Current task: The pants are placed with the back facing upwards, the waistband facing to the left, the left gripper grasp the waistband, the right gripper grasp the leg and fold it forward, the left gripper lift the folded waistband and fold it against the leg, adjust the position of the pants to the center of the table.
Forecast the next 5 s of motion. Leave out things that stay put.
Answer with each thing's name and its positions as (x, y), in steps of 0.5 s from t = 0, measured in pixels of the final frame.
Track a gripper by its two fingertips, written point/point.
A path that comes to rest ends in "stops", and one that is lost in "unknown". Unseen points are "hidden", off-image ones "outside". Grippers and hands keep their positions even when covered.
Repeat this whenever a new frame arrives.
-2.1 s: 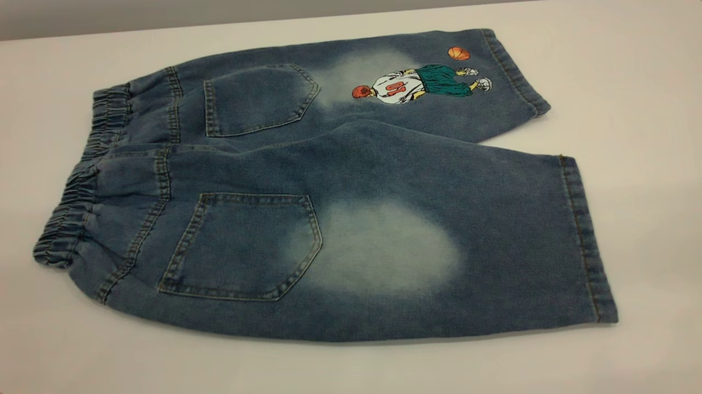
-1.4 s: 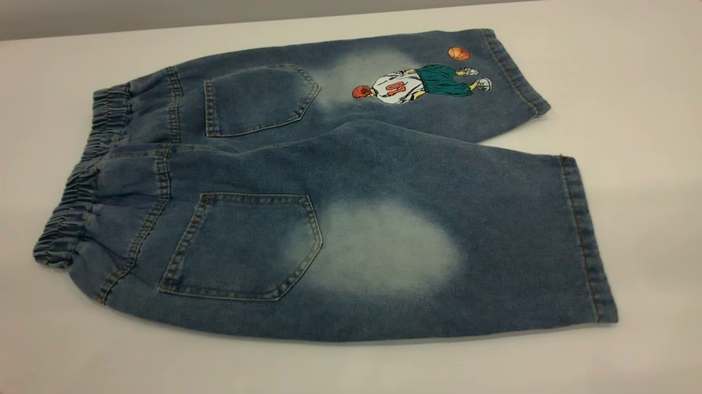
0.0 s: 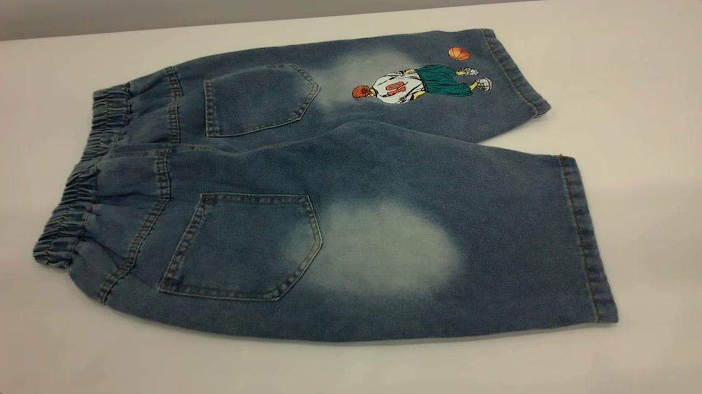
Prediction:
right gripper: outside outside outside (616, 90)/(675, 144) (626, 205)/(694, 246) (580, 271)/(644, 302) (566, 304)/(631, 329) (574, 298)/(639, 319) (534, 267)/(593, 294) (518, 247)/(573, 275) (532, 251)/(568, 267)

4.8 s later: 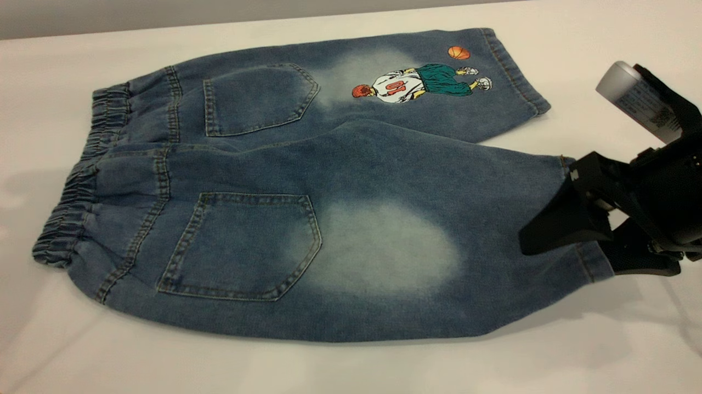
left gripper: outside outside outside outside outside (49, 137)/(0, 147) (51, 183)/(1, 186) (49, 224)/(0, 221) (59, 236)/(12, 236) (82, 240)/(37, 246) (100, 229)/(76, 233)
right gripper: (522, 243)/(576, 268) (542, 259)/(560, 265) (548, 283)/(565, 291) (553, 289)/(571, 298) (562, 290)/(576, 297) (554, 275)/(568, 282) (552, 269)/(565, 277) (552, 270)/(565, 278) (552, 271)/(565, 278) (552, 271)/(565, 279) (550, 262)/(562, 270)

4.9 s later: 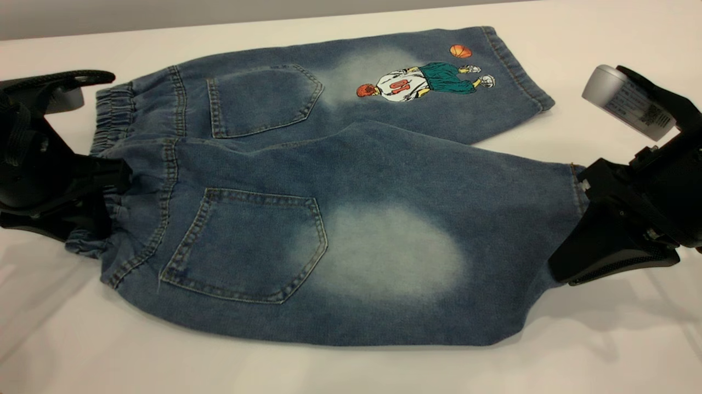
blue denim pants: (327, 189) (318, 183) (316, 156) (317, 113) (319, 83) (323, 81) (327, 79) (327, 82) (327, 86) stops
left gripper: (104, 234)/(79, 240) (87, 211)/(68, 214) (84, 157)/(70, 159) (94, 78)/(82, 81) (107, 25)/(95, 28) (125, 28)/(112, 32) (143, 32)/(128, 35) outside outside outside outside
right gripper: (552, 271)/(565, 279) (543, 232)/(553, 240) (533, 161)/(542, 170) (523, 67)/(532, 74) (515, 2)/(524, 9) (513, 2)/(523, 9) (511, 2)/(521, 9) outside outside outside outside

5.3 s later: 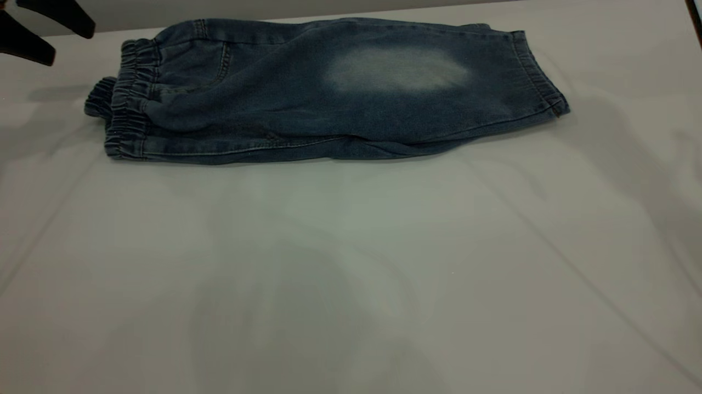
blue denim pants: (327, 90) (327, 90) (327, 90) (327, 90) (327, 90) (329, 88) (338, 79) (351, 74) (365, 69) (383, 66) (396, 66)
left gripper: (90, 32)/(52, 58) (111, 48)/(74, 75) (138, 60)/(99, 83) (159, 72)/(118, 83) (156, 72)/(134, 79) (160, 68)/(136, 74) outside outside outside outside outside
right gripper: outside outside outside outside outside (360, 66)/(397, 46) (369, 102)/(384, 99) (398, 76)/(419, 73) (434, 31)/(470, 22) (459, 50)/(501, 40) outside

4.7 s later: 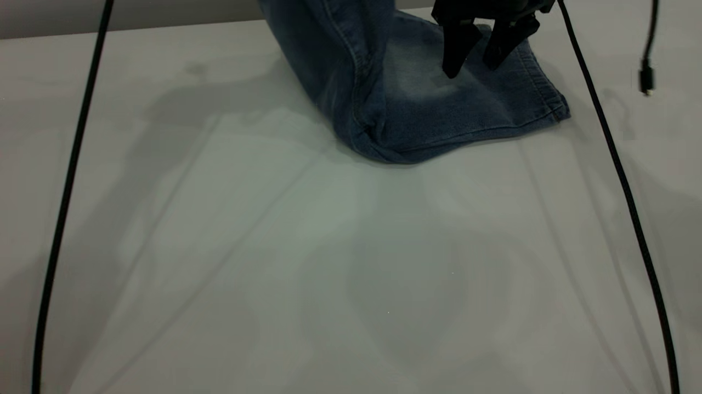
blue denim pants: (393, 66) (399, 67) (406, 69) (421, 73) (439, 73) stops

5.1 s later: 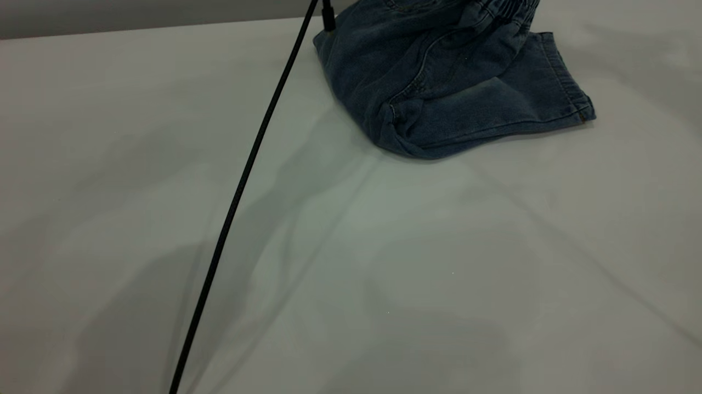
blue denim pants: (442, 72) (444, 78) (426, 96) (415, 106) (415, 106) (393, 107) (379, 107) stops
left gripper: outside (465, 83)/(456, 93) (425, 86)/(412, 97) (420, 58)/(408, 68) (447, 67)/(435, 79) (424, 84)/(410, 96) (408, 54)/(395, 65) outside outside outside outside

